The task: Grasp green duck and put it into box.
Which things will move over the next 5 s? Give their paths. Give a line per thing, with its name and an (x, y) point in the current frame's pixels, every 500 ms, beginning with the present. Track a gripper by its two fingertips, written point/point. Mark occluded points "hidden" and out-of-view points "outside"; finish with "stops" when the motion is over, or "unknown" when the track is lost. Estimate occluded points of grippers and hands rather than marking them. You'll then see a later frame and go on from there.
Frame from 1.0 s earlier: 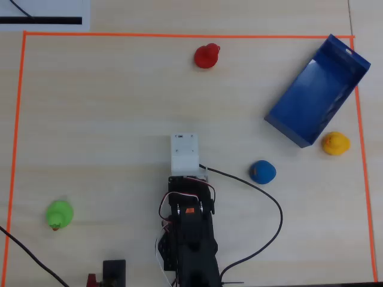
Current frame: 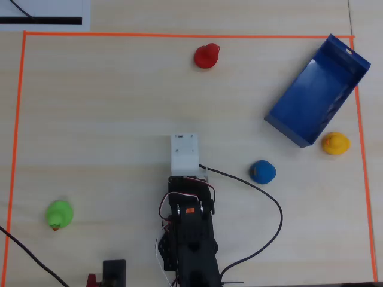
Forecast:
gripper: (186, 177)/(186, 177) (186, 177)/(186, 177) (186, 177)/(186, 177) (186, 177)/(186, 177) (186, 177)/(186, 177) (174, 185)/(173, 186) (99, 199)/(86, 204) (64, 218)/(40, 231) (68, 205)/(41, 218) (69, 214)/(41, 226) (76, 213)/(49, 223)

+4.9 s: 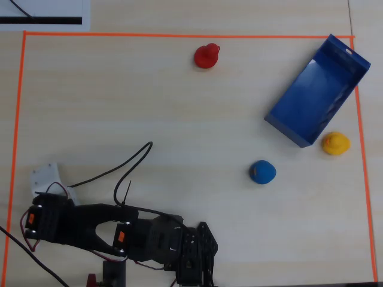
green rubber duck: hidden hidden hidden (248, 55) (329, 61) hidden hidden hidden (323, 77) stops
gripper: (74, 214)/(48, 225) (75, 211)/(68, 213) (94, 141)/(88, 141) (279, 49)/(275, 45) (324, 66)/(320, 62) (329, 70)/(325, 66) (330, 80)/(325, 75) (328, 87)/(319, 79) (336, 81)/(325, 69) (242, 81)/(239, 79) (193, 172)/(193, 172)

